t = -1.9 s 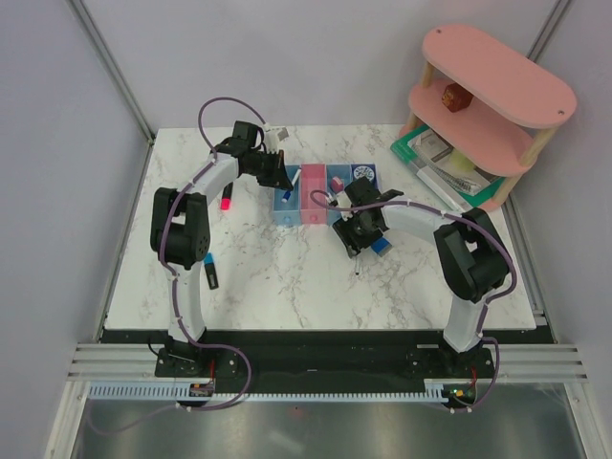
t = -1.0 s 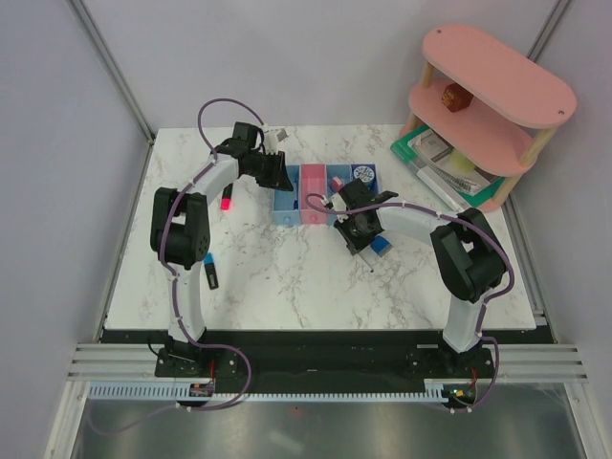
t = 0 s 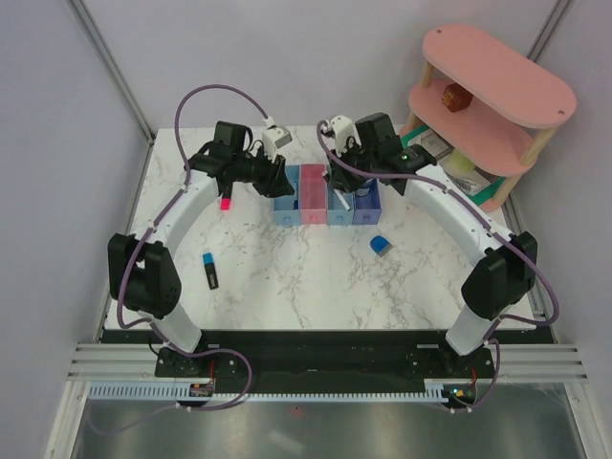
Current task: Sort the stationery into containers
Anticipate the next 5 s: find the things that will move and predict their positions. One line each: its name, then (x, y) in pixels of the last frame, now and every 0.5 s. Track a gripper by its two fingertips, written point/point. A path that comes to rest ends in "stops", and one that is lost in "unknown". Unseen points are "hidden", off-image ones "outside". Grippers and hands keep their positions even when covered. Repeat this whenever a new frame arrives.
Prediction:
white marker with black cap: (338, 195) (343, 176) (330, 179) (322, 183) (322, 184) (323, 183) (324, 182) (324, 182) (324, 183) (315, 171) (306, 161)
robot's left gripper: (290, 187)/(294, 191) (287, 201)/(288, 209) (307, 204)/(305, 207) (325, 194)/(324, 195) (325, 195)/(324, 196) (326, 195)/(323, 200) (334, 190)/(331, 196) (334, 189)/(332, 192) (337, 186)/(337, 186) (332, 186)/(332, 186) (312, 138)/(312, 138)
robot's right gripper: (331, 185)/(333, 183) (333, 169)/(335, 168) (317, 171)/(319, 170) (314, 175)/(316, 174) (315, 177)/(317, 176) (317, 176)/(319, 175) (318, 173)/(319, 172) (317, 173)/(319, 172) (317, 175)/(318, 174) (313, 176)/(329, 164) (360, 172)/(381, 157)

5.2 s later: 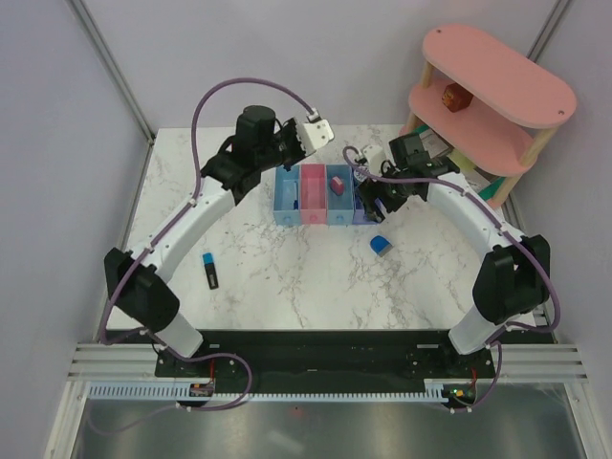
white marker with black cap: hidden (281, 179) (286, 186) (287, 190) (288, 194) stops
robot's left gripper: (311, 142)/(311, 142) (292, 170)/(292, 170) (296, 174)/(296, 174) (295, 180)/(295, 180) (291, 182)/(296, 183) (288, 180)/(297, 181) (309, 161)/(314, 168) (333, 179)/(337, 185) (341, 185)/(344, 189) (347, 186)/(349, 191) (348, 191)/(348, 191)
robot's right gripper: (366, 218)/(384, 201) (367, 247)/(381, 227) (372, 261)/(385, 239) (373, 261)/(387, 239) (379, 255)/(387, 243) (378, 227)/(387, 215) (362, 226)/(369, 210) (356, 208)/(362, 191) (354, 201)/(361, 184) stops

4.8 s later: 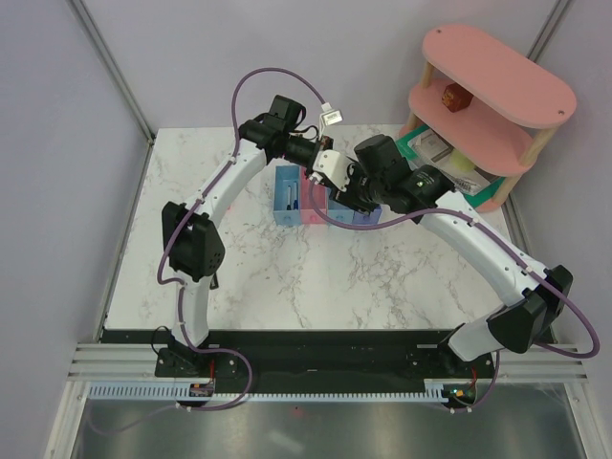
blue and grey eraser: hidden hidden hidden (331, 176) (338, 187) (339, 192) (341, 198) stops
robot's left gripper: (348, 191)/(348, 191) (348, 190)/(348, 190) (348, 188)/(349, 188) (327, 175)/(328, 176) (337, 186)/(338, 188) (337, 192)/(337, 194) (338, 192)/(340, 203) (338, 188)/(341, 203) (278, 122)/(291, 139) (231, 164)/(246, 175) (224, 189)/(239, 197)
robot's right gripper: (350, 202)/(357, 184) (350, 202)/(357, 182) (345, 201)/(360, 167) (381, 210)/(402, 180) (399, 234)/(420, 206) (398, 235)/(419, 207) (397, 236)/(418, 208) (397, 235)/(419, 207) (397, 229)/(419, 201) (393, 223)/(415, 196) (392, 221)/(414, 194)

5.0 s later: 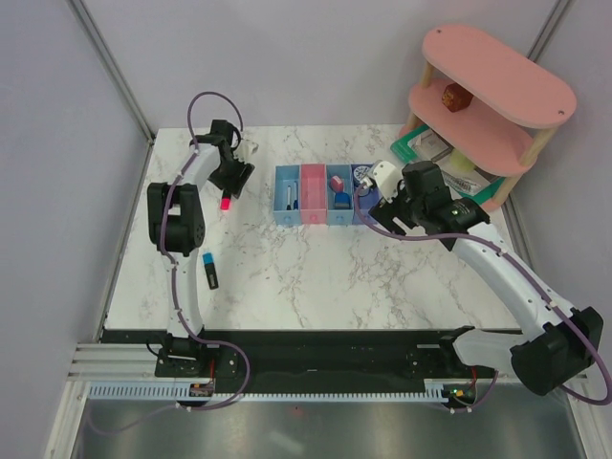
black highlighter with pink cap: (227, 195) (228, 196) (211, 189) (172, 177) (141, 173) hidden hidden hidden (162, 175) (216, 164) (291, 174)
robot's left gripper: (224, 189)/(239, 197) (228, 200)/(229, 200) (213, 192)/(215, 193) (171, 173)/(174, 175) (136, 175)/(142, 176) (136, 179)/(142, 180) (134, 177)/(140, 179) (133, 174)/(140, 175) (157, 179)/(162, 181) (214, 166)/(217, 169) (286, 174)/(288, 179)
robot's right gripper: (392, 221)/(414, 194) (390, 217)/(412, 190) (354, 230)/(370, 201) (269, 247)/(279, 219) (237, 274)/(245, 248) (207, 265)/(224, 243) (205, 279)/(224, 257) (213, 265)/(216, 261) (263, 237)/(266, 231) (315, 170)/(319, 163) (363, 158)/(365, 151)

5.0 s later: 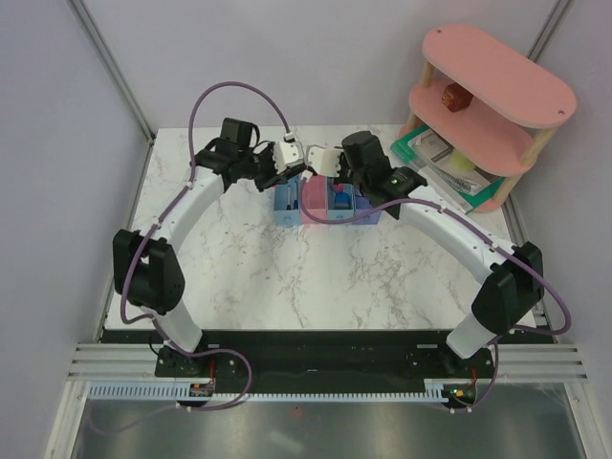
black highlighter with pink cap: (290, 174) (307, 176) hidden (316, 189) (315, 192) (315, 196) stops
black highlighter with blue cap: hidden hidden hidden hidden hidden hidden (368, 161) (322, 174) (310, 186) (306, 191) (306, 192)
robot's left gripper: (285, 175)/(286, 179) (304, 160)/(306, 164) (310, 180)/(310, 185) (311, 177)/(309, 181) (309, 182)/(307, 186) (305, 179)/(302, 182) (254, 117)/(265, 147) (221, 189)/(242, 210) (221, 183)/(244, 204) (224, 184)/(246, 204) (227, 186)/(250, 200)
robot's right gripper: (360, 160)/(362, 152) (393, 150)/(396, 143) (411, 146)/(415, 139) (416, 148)/(421, 141) (418, 151)/(423, 145) (413, 154)/(418, 148) (366, 161)/(371, 156) (316, 177)/(321, 174) (305, 181)/(311, 178) (303, 183)/(318, 175) (358, 167)/(381, 145)

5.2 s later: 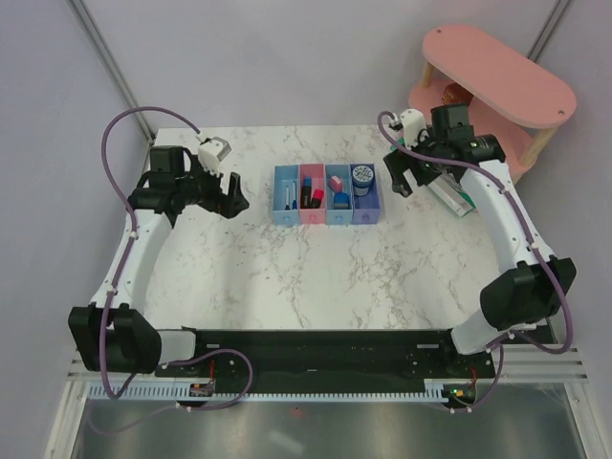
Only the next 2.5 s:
robot's left gripper: (223, 190)/(248, 203) (209, 197)/(238, 214) (212, 203)/(239, 218) (208, 203)/(236, 216) stops
robot's right gripper: (393, 188)/(419, 169) (409, 210)/(435, 194) stops

